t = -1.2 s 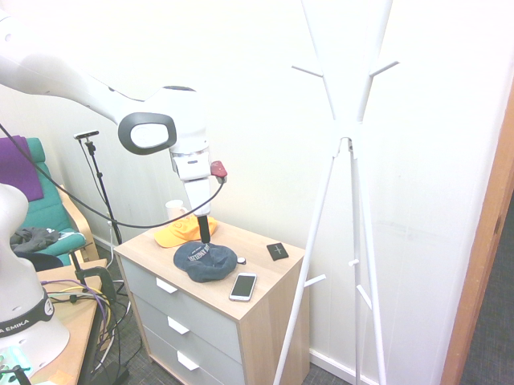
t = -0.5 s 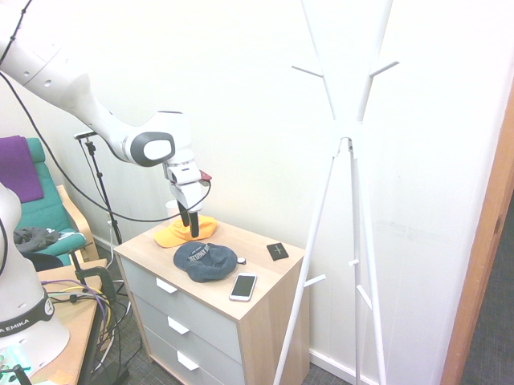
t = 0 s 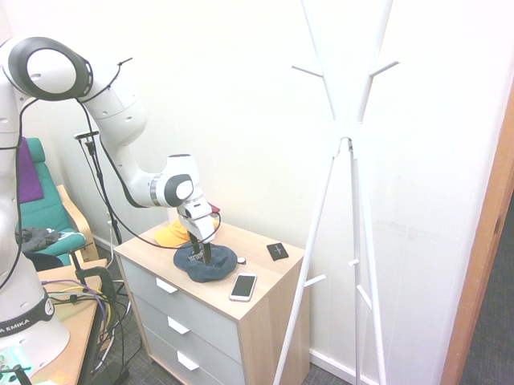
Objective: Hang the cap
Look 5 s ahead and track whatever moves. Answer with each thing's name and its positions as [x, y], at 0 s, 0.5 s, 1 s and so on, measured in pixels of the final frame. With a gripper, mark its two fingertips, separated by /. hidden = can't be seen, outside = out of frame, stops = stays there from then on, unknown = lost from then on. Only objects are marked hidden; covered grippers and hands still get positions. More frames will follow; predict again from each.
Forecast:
dark blue baseball cap: [206, 261] [206, 261] [206, 261] [205, 261] [206, 259] [222, 240] [250, 178] [267, 120] [274, 79] [276, 112] [294, 124]
gripper: [207, 263]/[197, 253] [218, 271]/[207, 262] [217, 273]/[209, 266] [216, 271]/[211, 267] [217, 268]/[216, 268] [224, 210]/[224, 210] [249, 131]/[249, 131] [259, 32]/[259, 32] [271, 8]/[271, 8] [259, 52]/[259, 52] [256, 43]/[255, 51]

